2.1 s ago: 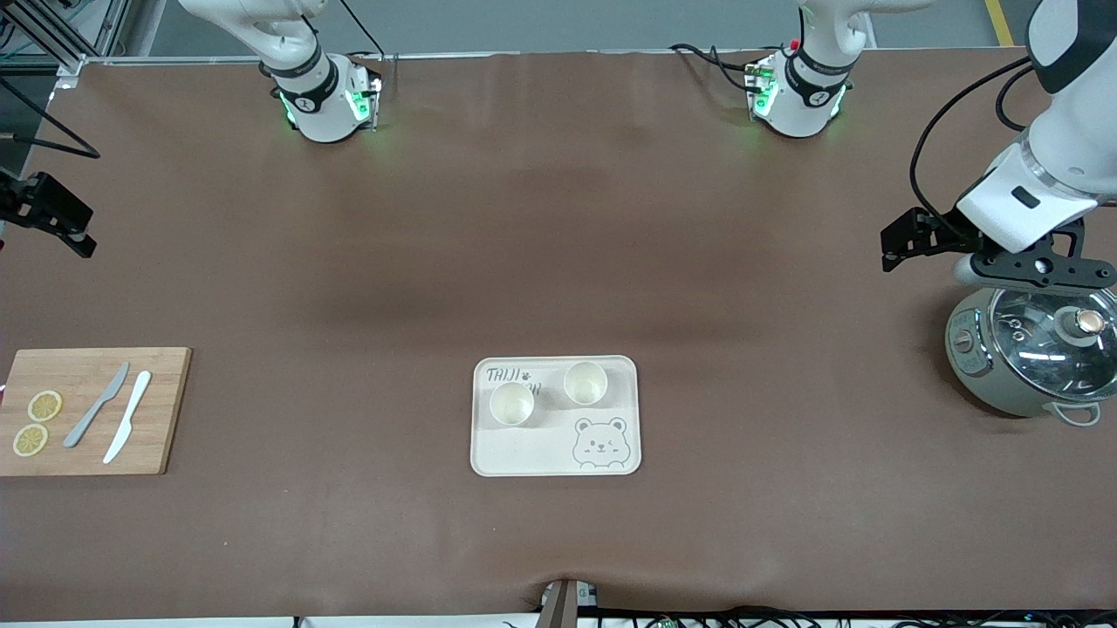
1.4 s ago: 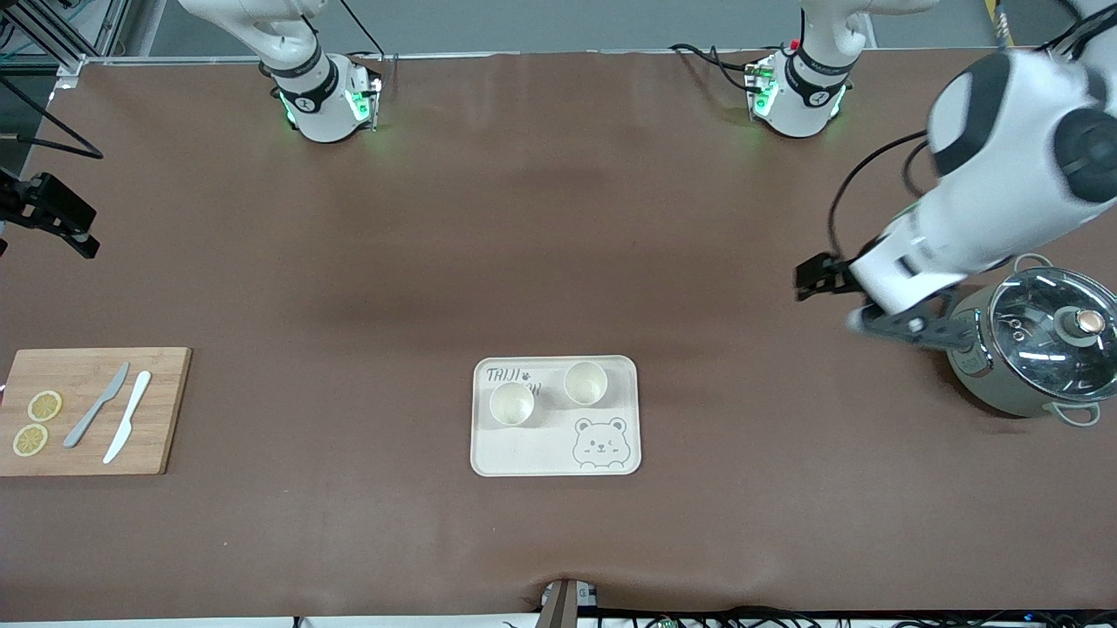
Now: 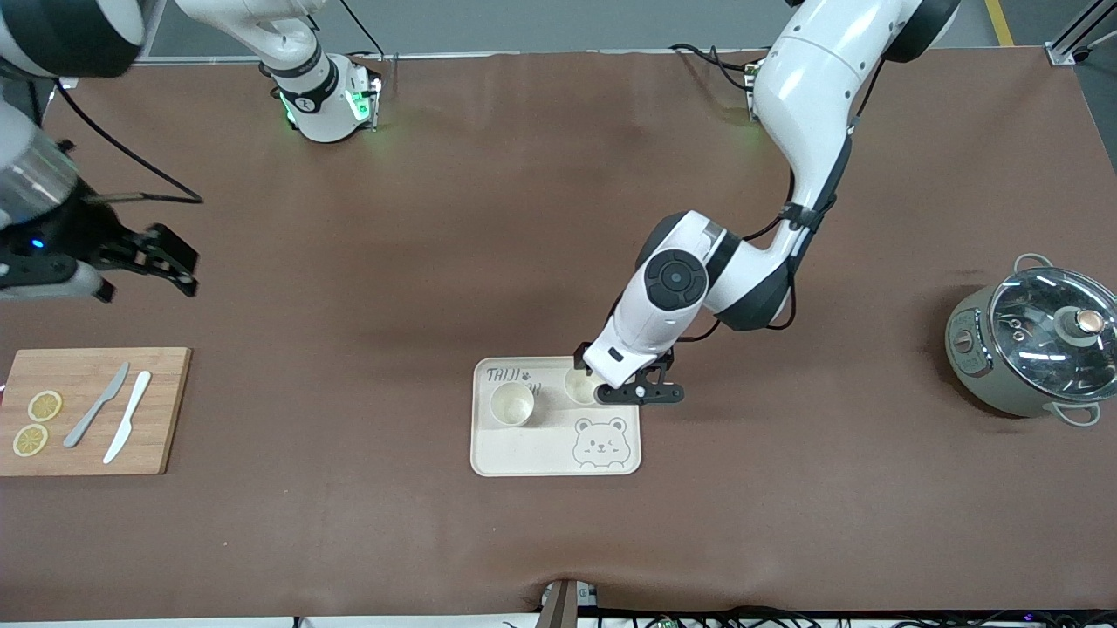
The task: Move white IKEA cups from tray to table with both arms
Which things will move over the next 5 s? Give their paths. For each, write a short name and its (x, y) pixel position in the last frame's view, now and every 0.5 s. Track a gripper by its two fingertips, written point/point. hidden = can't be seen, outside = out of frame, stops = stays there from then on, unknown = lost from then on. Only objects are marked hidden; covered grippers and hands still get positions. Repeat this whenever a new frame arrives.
white cup: (585, 382) (585, 382) (585, 382) (587, 381) (590, 380) hidden (764, 329) (801, 315) (788, 319) stops
robot's left gripper: (588, 371)/(639, 371) (585, 377)/(633, 377) (584, 380)/(632, 382) (595, 386)/(616, 386) (605, 390)/(607, 390) (696, 360)/(698, 360) (789, 332)/(791, 333) (825, 321)/(827, 321) (798, 330)/(800, 331) stops
robot's right gripper: (114, 296)/(190, 291) (247, 332)/(311, 340) (349, 355)/(403, 368) (415, 360)/(466, 374) (440, 382)/(488, 396) (456, 384)/(502, 397) (467, 385)/(512, 396) (475, 383)/(519, 394) (476, 385)/(519, 394) (491, 392)/(502, 394) (494, 396)/(495, 396)

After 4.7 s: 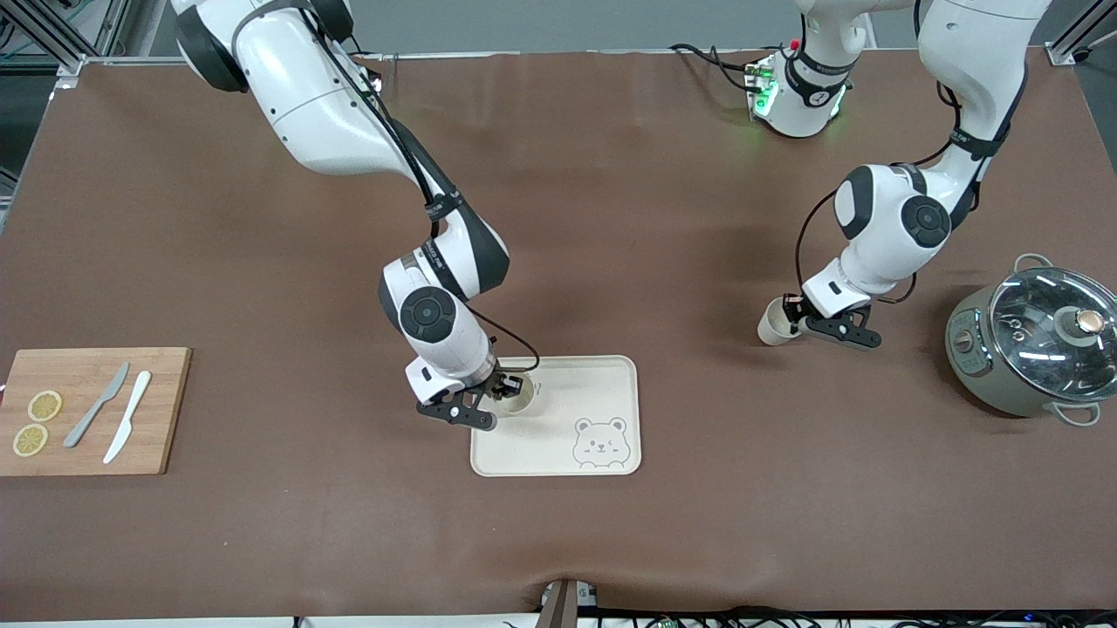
white cup: (511, 396) (508, 398) (457, 382) (359, 366) (289, 369) (274, 382) (279, 389) (283, 392) stops
robot's left gripper: (793, 331)/(794, 332) (787, 330)/(799, 334) (796, 305)/(840, 321) (827, 328)/(881, 335) (865, 317)/(934, 323) (910, 299)/(985, 305) (924, 303)/(1001, 307) (919, 301)/(996, 308) (941, 264)/(1019, 272) (934, 249)/(1009, 259) (932, 240)/(1006, 250)
robot's right gripper: (492, 393)/(499, 394) (494, 398)/(496, 398) (451, 381)/(453, 382) (334, 367)/(336, 367) (256, 375)/(258, 375) (250, 389)/(252, 389) (270, 401)/(272, 401) (272, 404)/(276, 403) (245, 412)/(284, 400) (177, 403)/(231, 385) (135, 331)/(198, 321)

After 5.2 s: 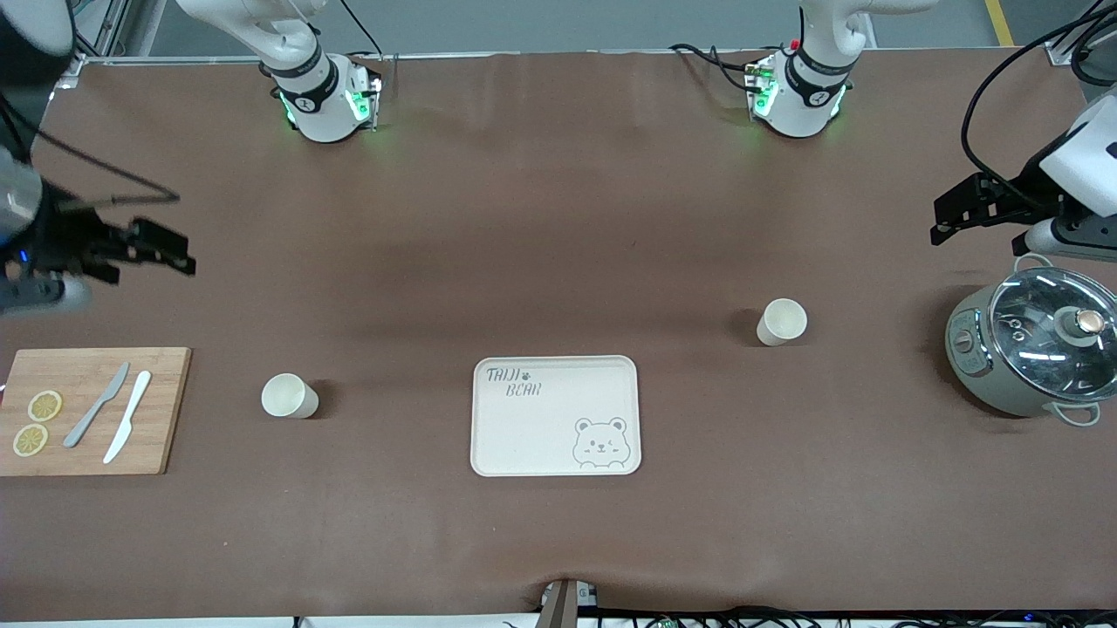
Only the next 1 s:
robot's right gripper: (122, 277)/(192, 269) (111, 219)/(181, 214) (94, 217)/(164, 216)

